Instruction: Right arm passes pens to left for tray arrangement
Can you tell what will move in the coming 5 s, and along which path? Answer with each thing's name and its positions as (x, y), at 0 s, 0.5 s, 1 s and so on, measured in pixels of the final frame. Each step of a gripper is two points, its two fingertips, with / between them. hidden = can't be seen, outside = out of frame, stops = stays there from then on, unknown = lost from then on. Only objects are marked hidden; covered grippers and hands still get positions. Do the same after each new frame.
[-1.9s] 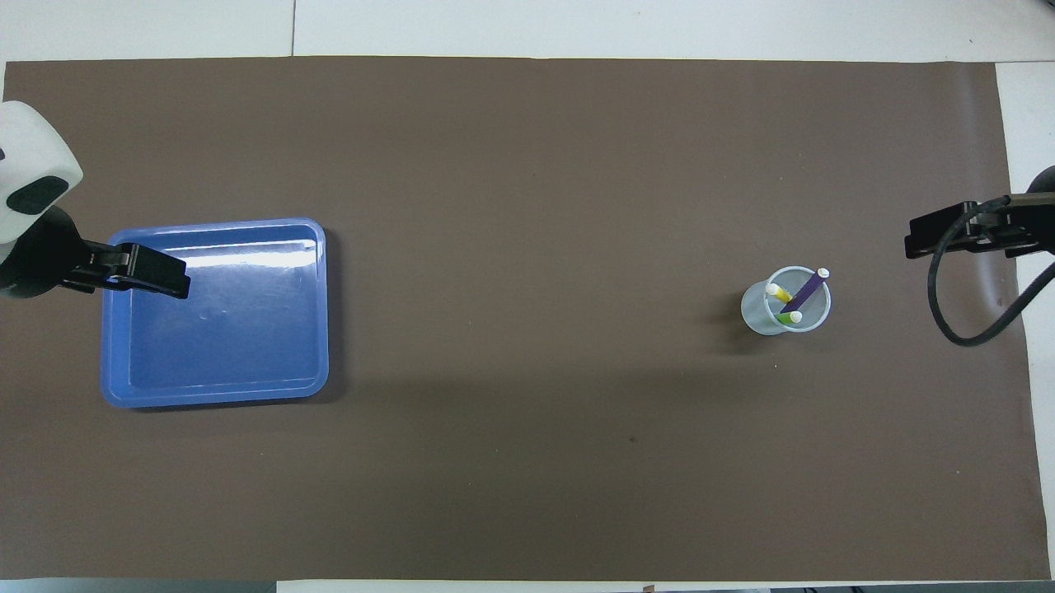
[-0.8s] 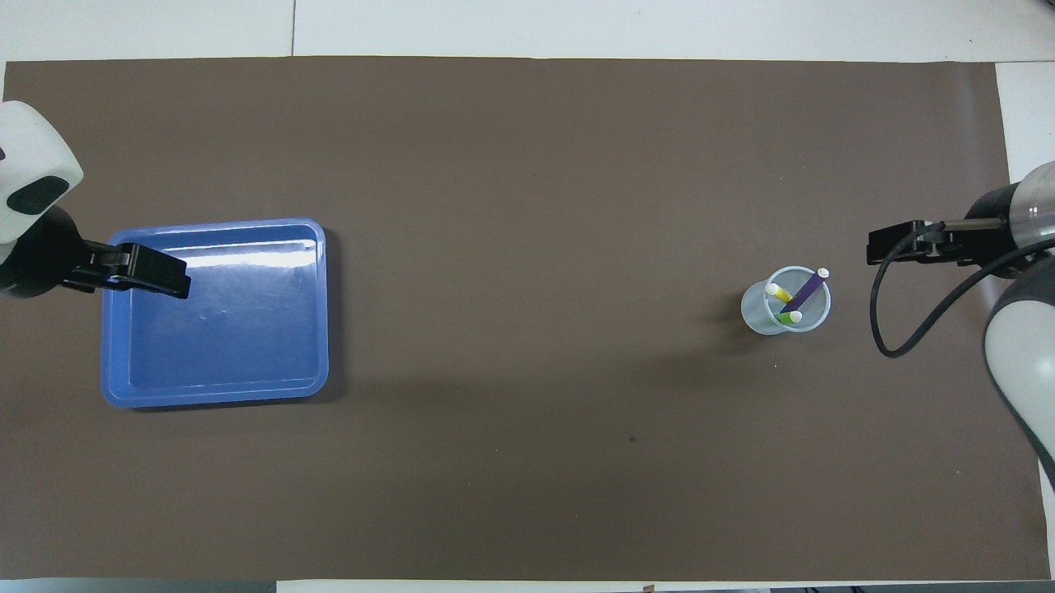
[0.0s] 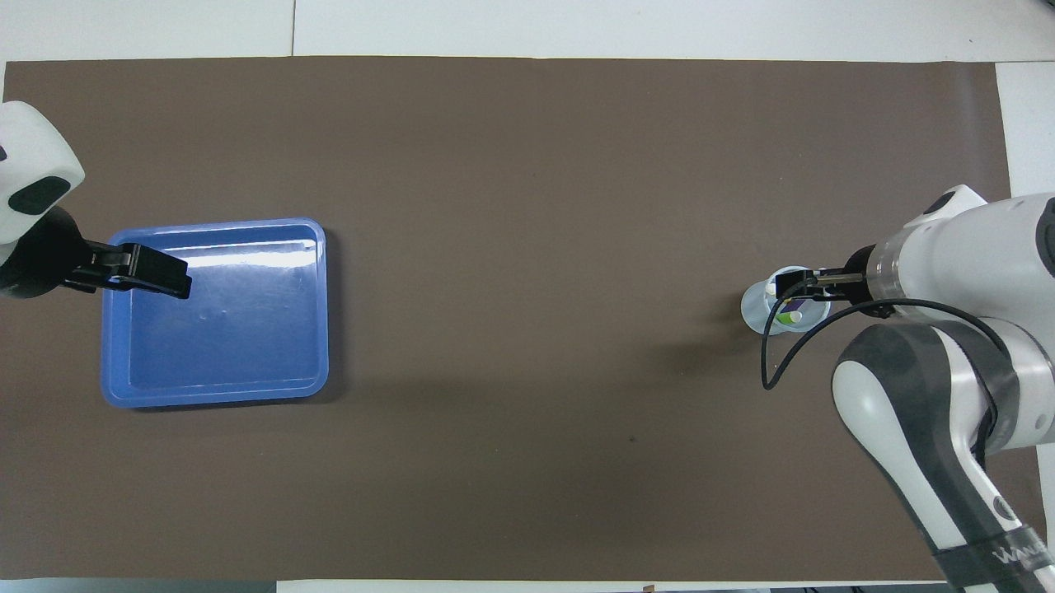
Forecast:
green pen: (781, 315) (781, 315) (781, 315) (781, 315) (781, 314) (797, 302) (821, 275) (732, 252) (564, 252) (472, 265) (434, 267)
robot's left gripper: (180, 286)/(92, 282) (181, 286)/(93, 282) (194, 288)/(106, 282) (192, 288)/(104, 282) (194, 288)/(106, 282) (192, 288)/(104, 283) (193, 290)/(104, 287) (207, 288)/(121, 297) (267, 216)/(221, 292) (294, 168)/(289, 265) (359, 191)/(371, 285)
robot's right gripper: (838, 294)/(771, 295) (826, 303)/(766, 304) (823, 304)/(766, 305) (815, 305)/(761, 307) (792, 308)/(779, 308) (810, 289)/(798, 289) (856, 260)/(842, 259) (730, 236)/(719, 227) (556, 252)/(549, 236) (515, 267)/(510, 249) (472, 269)/(468, 251)

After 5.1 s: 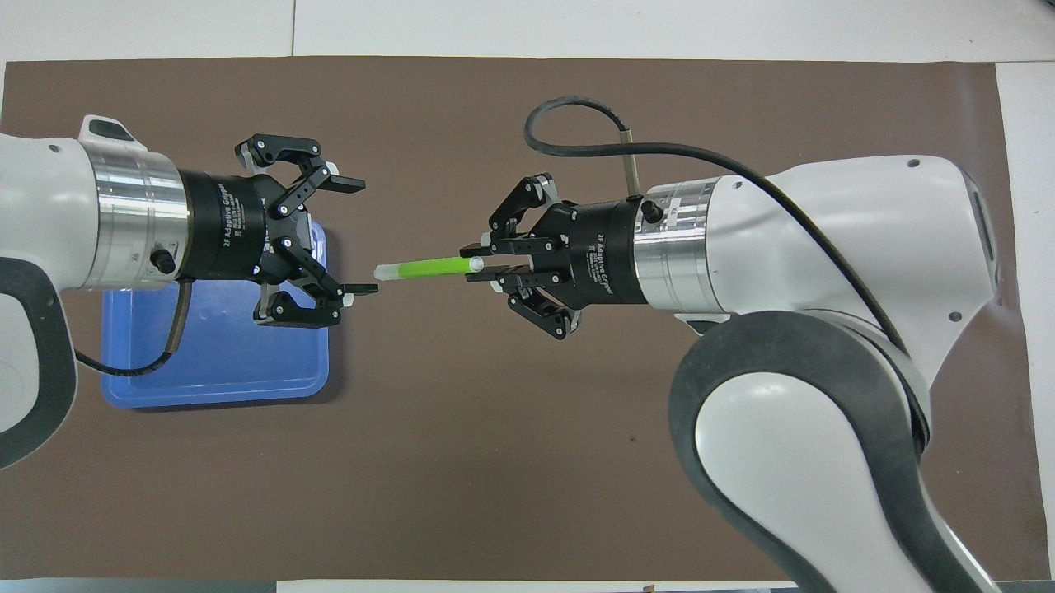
green pen: (429, 267) (412, 276) (412, 275) (412, 274) (412, 278) (413, 276) (399, 272) (336, 276) (264, 310) (252, 298) (259, 287)
robot's left gripper: (374, 204)/(385, 298) (401, 243)/(415, 331) (398, 245)/(412, 322) (405, 264)/(411, 294) (405, 269)/(408, 288) (405, 270)/(408, 288) (374, 253)/(376, 271) (305, 263)/(301, 279) (267, 290)/(257, 298) (261, 287)/(250, 289) (267, 277)/(256, 279)
robot's right gripper: (469, 271)/(464, 253) (455, 278)/(450, 260) (455, 277)/(450, 259) (454, 278)/(449, 260) (454, 279)/(449, 261) (470, 289)/(456, 241) (568, 291)/(525, 217) (731, 273)/(669, 230) (842, 258)/(774, 238) (842, 271)/(784, 257) (831, 272)/(783, 263)

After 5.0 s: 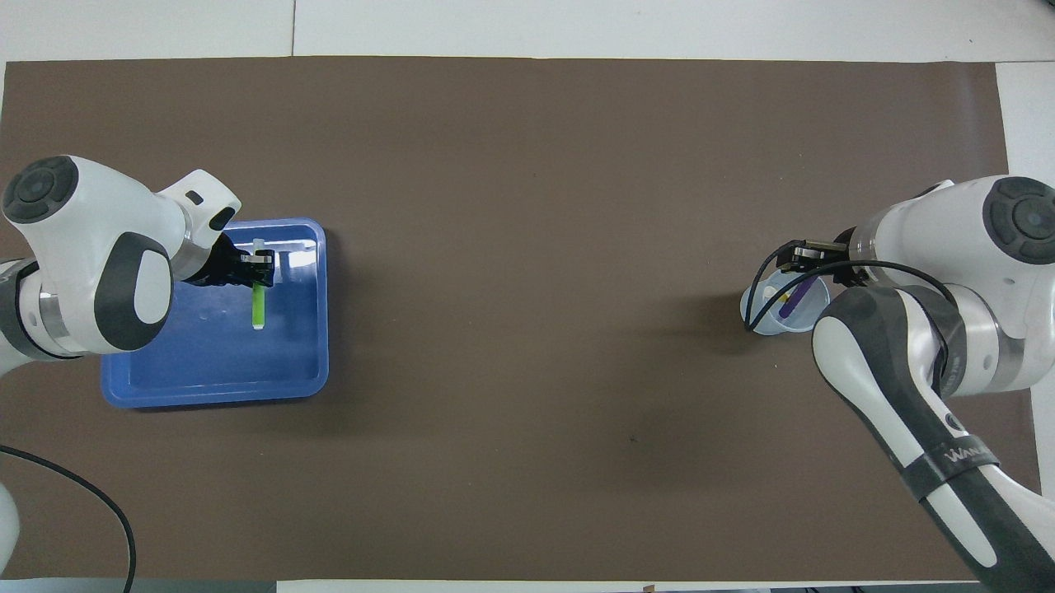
purple pen: (796, 296) (798, 294) (803, 287) (809, 269) (655, 255) (522, 232) (435, 245) (424, 253) stops
robot's left gripper: (267, 277)/(256, 279) (273, 276)/(249, 279) (284, 272)/(228, 279) (279, 260)/(221, 272) (292, 241)/(237, 282) (318, 222)/(291, 302) (327, 189)/(339, 288) (382, 229)/(403, 324) (395, 226)/(415, 314) (399, 235)/(413, 298) (401, 253)/(405, 269)
robot's right gripper: (831, 272)/(782, 262) (815, 268)/(803, 266) (840, 251)/(827, 249) (840, 236)/(826, 233) (702, 230)/(693, 219) (568, 212)/(563, 196) (494, 238)/(489, 221) (482, 247)/(477, 230) stops

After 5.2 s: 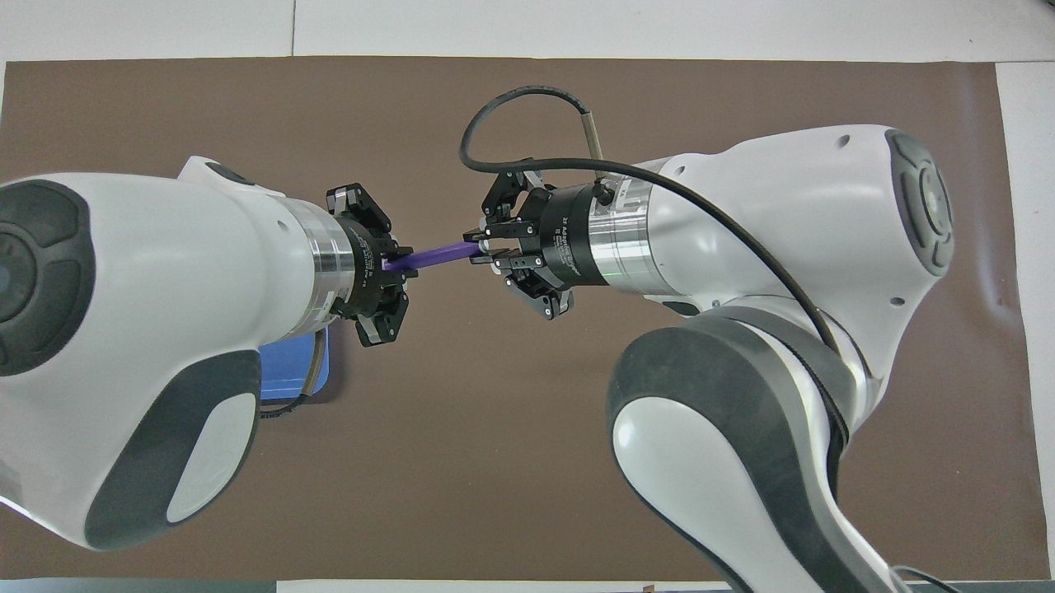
purple pen: (420, 259) (415, 251) (373, 238) (273, 256) (216, 282) (208, 292) (211, 296) (175, 298) (143, 300) (134, 300) (134, 300)
robot's left gripper: (401, 252)/(405, 268) (397, 249)/(400, 265) (355, 228)/(357, 244) (253, 236)/(250, 249) (209, 264)/(200, 271) (200, 276)/(189, 278) (203, 274)/(189, 276) (219, 267)/(160, 276) (217, 263)/(157, 271) (220, 251)/(158, 266) (257, 221)/(205, 269)
robot's right gripper: (477, 251)/(472, 234) (514, 260)/(498, 211) (657, 254)/(621, 178) (782, 253)/(742, 191) (811, 284)/(776, 237) (801, 312)/(771, 268) (786, 320)/(761, 281) (776, 320)/(761, 294) (773, 311)/(767, 301) (792, 302)/(785, 291) (776, 308)/(765, 300)

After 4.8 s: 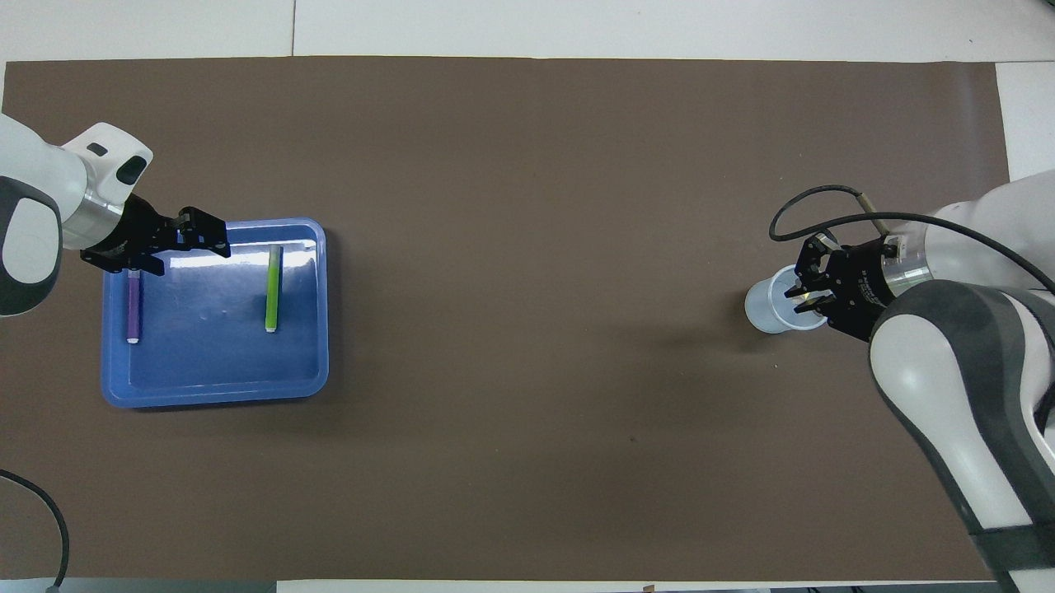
yellow pen: (806, 298) (735, 285) (605, 283) (547, 306) (502, 330) (445, 330) (437, 324) (435, 323) (435, 321) (434, 315) (433, 312)
robot's left gripper: (241, 234)/(183, 265) (284, 207)/(242, 272) (307, 194)/(276, 269) (328, 187)/(302, 267) (389, 229)/(374, 320) (414, 297)/(423, 393) (417, 332)/(435, 423) (394, 286)/(425, 370) (390, 267)/(421, 349) (393, 268)/(417, 330) (408, 293)/(415, 313)
robot's right gripper: (802, 303)/(793, 293) (719, 322)/(706, 318) (635, 318)/(622, 325) (601, 320)/(594, 334) (535, 326)/(532, 342) (504, 321)/(504, 338) (489, 314)/(488, 331) (488, 315)/(487, 331) (487, 314)/(487, 331) (487, 314)/(486, 331) (485, 303)/(485, 320)

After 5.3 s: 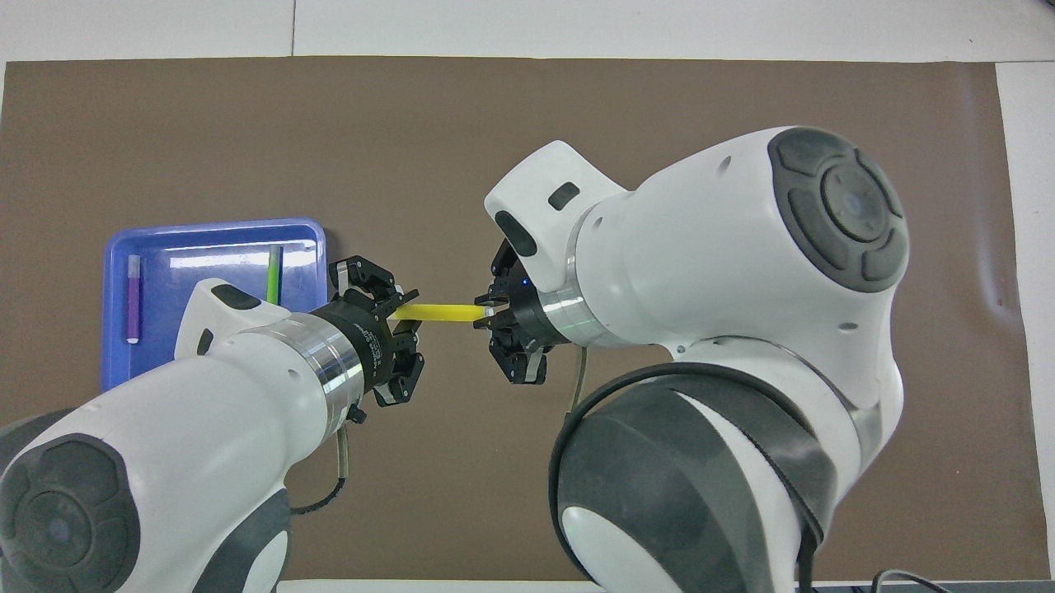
yellow pen: (433, 311) (407, 298) (390, 290) (318, 275) (224, 283) (206, 303) (202, 302) (204, 304) (196, 312) (169, 315) (155, 316)
robot's left gripper: (408, 293)/(414, 312) (397, 285)/(403, 300) (374, 272)/(380, 287) (265, 234)/(265, 250) (219, 262)/(211, 273) (220, 283)/(209, 287) (218, 279)/(208, 281) (210, 283)/(199, 284) (226, 284)/(177, 292) (207, 275)/(150, 285) (189, 254)/(120, 275)
robot's right gripper: (485, 303)/(484, 320) (486, 292)/(485, 346) (525, 245)/(519, 339) (655, 179)/(630, 267) (793, 149)/(736, 216) (895, 163)/(815, 189) (954, 210)/(869, 200) (977, 248)/(888, 229) stops

